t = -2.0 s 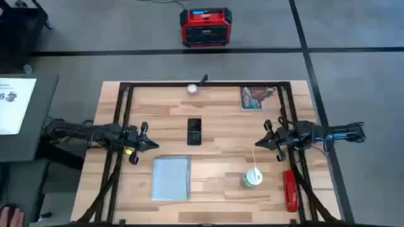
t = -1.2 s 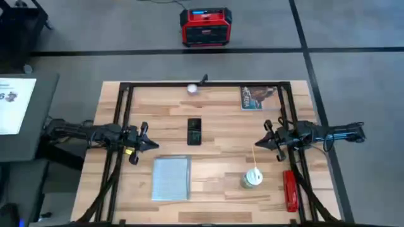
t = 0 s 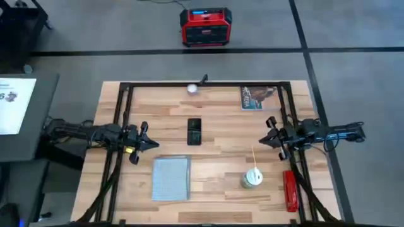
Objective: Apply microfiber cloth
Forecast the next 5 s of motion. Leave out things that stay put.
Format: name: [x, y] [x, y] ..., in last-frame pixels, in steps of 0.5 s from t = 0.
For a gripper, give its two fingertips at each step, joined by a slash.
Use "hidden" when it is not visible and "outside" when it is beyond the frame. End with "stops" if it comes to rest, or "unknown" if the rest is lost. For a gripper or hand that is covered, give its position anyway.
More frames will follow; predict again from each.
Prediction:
black smartphone: [194, 131] [194, 131] [194, 131] [194, 131] [194, 131] [194, 132] [194, 133] [196, 134] [201, 133] [206, 133] [207, 135]
left gripper: [159, 145]/[159, 146] [160, 143]/[160, 144] [160, 136]/[160, 137] [160, 136]/[160, 137] [161, 136]/[161, 137] [161, 136]/[161, 137] [161, 136]/[161, 137] [161, 136]/[161, 137] [164, 136]/[164, 137] [168, 136]/[168, 137] [174, 136]/[174, 137]
right gripper: [259, 141]/[259, 142] [258, 122]/[258, 123] [237, 108]/[237, 110] [211, 117]/[213, 118] [196, 122]/[203, 124] [189, 127]/[200, 128] [188, 129]/[201, 130] [189, 129]/[202, 131] [195, 129]/[208, 130] [200, 129]/[213, 130] [201, 131]/[214, 132]

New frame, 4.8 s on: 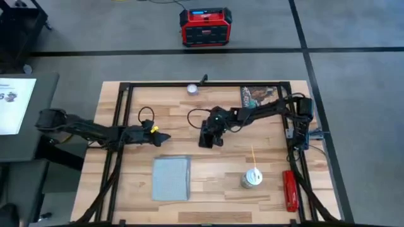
black smartphone: [207, 134] [208, 136] [209, 139] [211, 140] [215, 139] [218, 138] [218, 138] [218, 138] [217, 138] stops
left gripper: [170, 136]/[170, 137] [179, 136]/[179, 137] [188, 135]/[188, 136] [194, 135]/[193, 136] [197, 136]/[197, 137] [201, 136]/[200, 137] [205, 136]/[204, 137] [208, 134]/[207, 136] stops
right gripper: [201, 130]/[214, 131] [202, 132]/[215, 134] [202, 135]/[216, 137] [205, 135]/[218, 138] [208, 135]/[222, 137] [211, 135]/[225, 136] [211, 135]/[225, 136] [211, 135]/[225, 136] [210, 135]/[224, 136] stops

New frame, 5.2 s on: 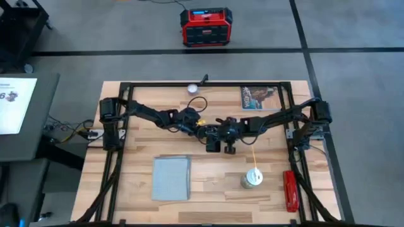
black smartphone: [213, 138] [213, 138] [210, 137] [210, 137] [208, 137] [207, 137] [208, 141] [210, 145] [210, 145] [210, 145] [206, 144]
left gripper: [211, 133]/[208, 137] [211, 134]/[208, 138] [210, 134]/[208, 139] [210, 134]/[207, 139] [209, 133]/[206, 138] [208, 133]/[205, 138] [207, 137]/[203, 142] stops
right gripper: [206, 135]/[220, 136] [206, 135]/[220, 135] [204, 134]/[218, 135] [203, 133]/[217, 136] [203, 132]/[215, 137] [203, 131]/[213, 139] [203, 135]/[215, 141] [203, 141]/[217, 141] stops

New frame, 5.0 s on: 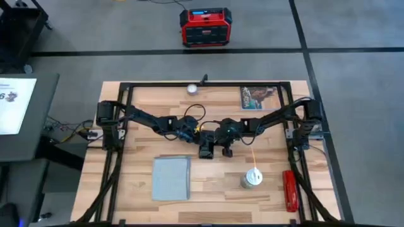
black smartphone: [206, 144] [206, 143] [207, 139] [203, 137] [199, 134] [200, 132] stops
left gripper: [206, 141]/[204, 145] [206, 142]/[203, 146] [205, 141]/[203, 144] [202, 137]/[200, 141] [198, 134]/[198, 137] [199, 133]/[199, 136] stops
right gripper: [200, 141]/[214, 141] [199, 139]/[213, 141] [203, 134]/[214, 140] [200, 130]/[211, 138] [198, 127]/[207, 136] [199, 125]/[208, 134] stops

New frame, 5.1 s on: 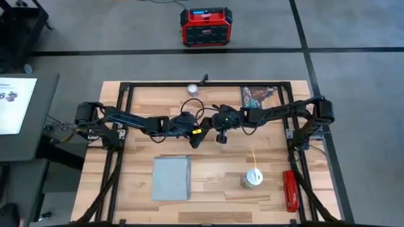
black smartphone: [202, 130] [206, 136] [205, 132] [202, 126] [202, 123] [202, 122] [204, 122] [204, 126] [205, 129] [204, 125] [202, 119]
spray can with straw: [252, 178] [252, 178] [252, 178] [252, 178] [252, 178] [252, 178] [252, 178] [251, 178] [242, 176] [236, 173] [235, 172]
left gripper: [200, 132]/[199, 134] [204, 137]/[203, 139] [202, 133]/[202, 136] [199, 127]/[199, 129] [199, 123]/[199, 126] [200, 121]/[200, 124] [201, 121]/[201, 124] [202, 125]/[202, 128] [203, 128]/[203, 131] [202, 124]/[202, 127] [199, 119]/[200, 121]
right gripper: [198, 122]/[210, 131] [200, 113]/[208, 121] [210, 110]/[215, 116] [237, 110]/[239, 113] [261, 123]/[263, 125] [270, 146]/[274, 150] [269, 171]/[272, 174] [259, 173]/[260, 185] [247, 170]/[248, 185] [244, 164]/[244, 174] [243, 149]/[243, 151]

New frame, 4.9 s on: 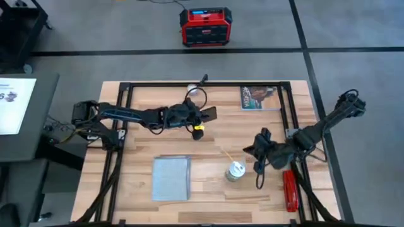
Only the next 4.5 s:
black smartphone: [203, 116] [196, 131] [191, 132] [192, 130] [193, 132] [196, 138] [196, 138] [199, 134] stops
left gripper: [201, 116]/[201, 119] [194, 131]/[195, 133] [189, 132]/[190, 134] [190, 131]/[191, 133] [191, 133]/[193, 135] [194, 139]/[195, 141] [194, 139]/[196, 140] [197, 136]/[198, 137] stops
right gripper: [243, 149]/[244, 151] [242, 152]/[242, 153] [237, 153]/[237, 156] [230, 155]/[232, 163] [230, 157]/[232, 170] [229, 159]/[231, 173] stops

